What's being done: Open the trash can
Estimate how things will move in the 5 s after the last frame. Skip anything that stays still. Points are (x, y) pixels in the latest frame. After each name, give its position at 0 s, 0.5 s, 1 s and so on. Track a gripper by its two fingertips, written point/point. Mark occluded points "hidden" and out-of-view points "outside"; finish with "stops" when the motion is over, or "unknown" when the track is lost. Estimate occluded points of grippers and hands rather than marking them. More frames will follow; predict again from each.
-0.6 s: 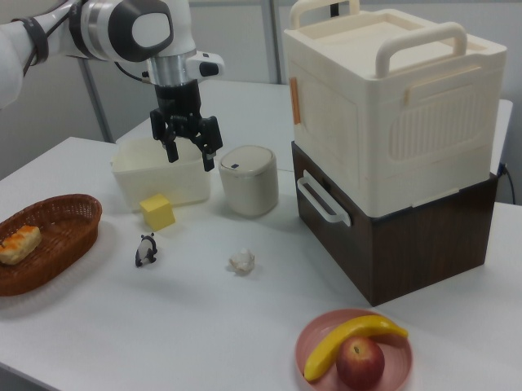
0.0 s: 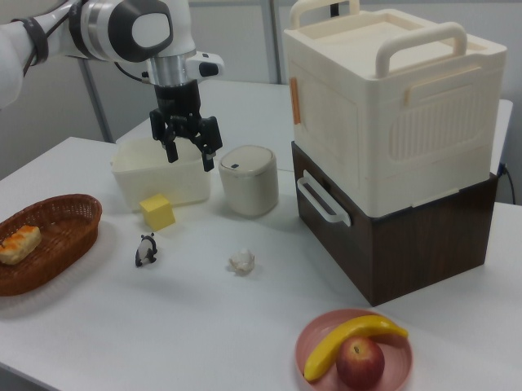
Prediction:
white trash can lid: (247, 159) (247, 159) (247, 159) (247, 159) (247, 159) (247, 159) (247, 159) (247, 159) (247, 159) (248, 155) (251, 145)
black robot gripper: (174, 161)/(210, 170) (174, 166)/(211, 175) (174, 171)/(212, 180) (182, 186)/(219, 194) (195, 209)/(232, 215) (208, 222)/(244, 226) (220, 198)/(250, 202) (228, 161)/(246, 166) (227, 157)/(237, 161) (223, 154)/(231, 156) (217, 150)/(229, 153)

